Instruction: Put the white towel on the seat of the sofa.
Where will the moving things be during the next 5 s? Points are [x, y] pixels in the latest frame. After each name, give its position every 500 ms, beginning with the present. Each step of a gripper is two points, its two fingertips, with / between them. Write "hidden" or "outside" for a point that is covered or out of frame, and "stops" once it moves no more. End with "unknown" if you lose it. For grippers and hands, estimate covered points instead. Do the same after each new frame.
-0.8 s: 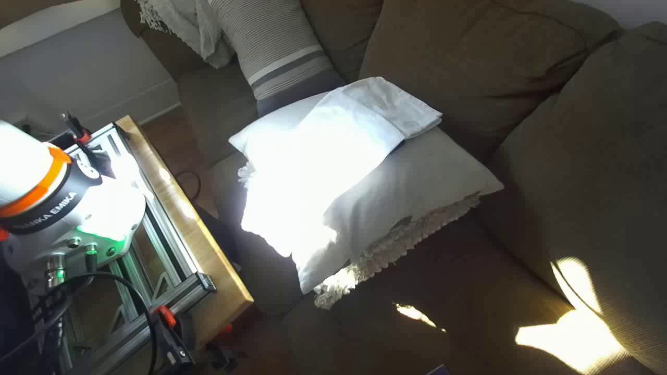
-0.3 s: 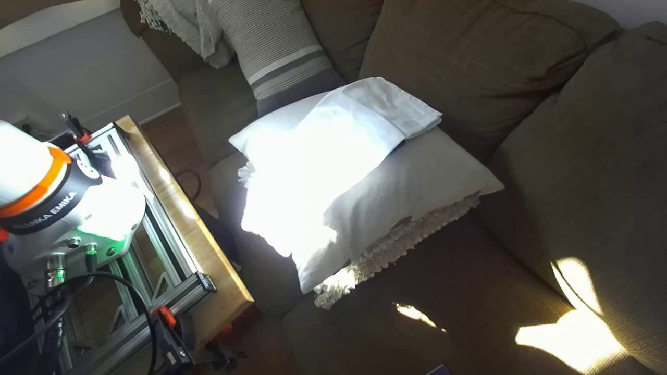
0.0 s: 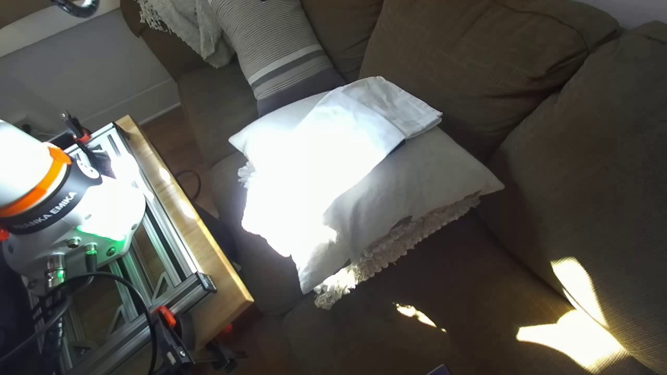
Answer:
white towel: [333, 156] [333, 156] [333, 156] [333, 156] [334, 158] [335, 160] [337, 158] [351, 172] [375, 188] [483, 264] [533, 302]
gripper: outside [305, 57]/[300, 60] [321, 79]/[309, 82] [344, 90]/[327, 93] [356, 102]/[341, 104] [352, 104]/[346, 104] [362, 88]/[361, 88] [403, 116]/[402, 116] [426, 130]/[425, 130] [565, 241]/[562, 240] [623, 255]/[619, 253]

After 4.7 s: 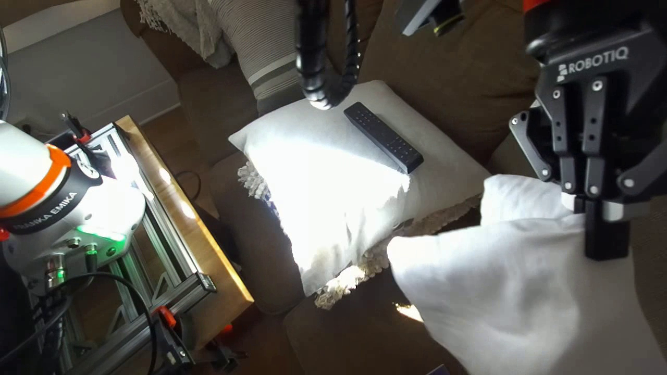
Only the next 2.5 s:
white towel: [529, 297] [535, 304] [541, 312] [530, 316] [508, 319] [486, 322]
gripper: [612, 258]/[608, 256] [633, 257]/[628, 256] [616, 301]/[612, 300] [596, 343]/[593, 341] [594, 322]/[591, 321] [506, 331]/[504, 330]

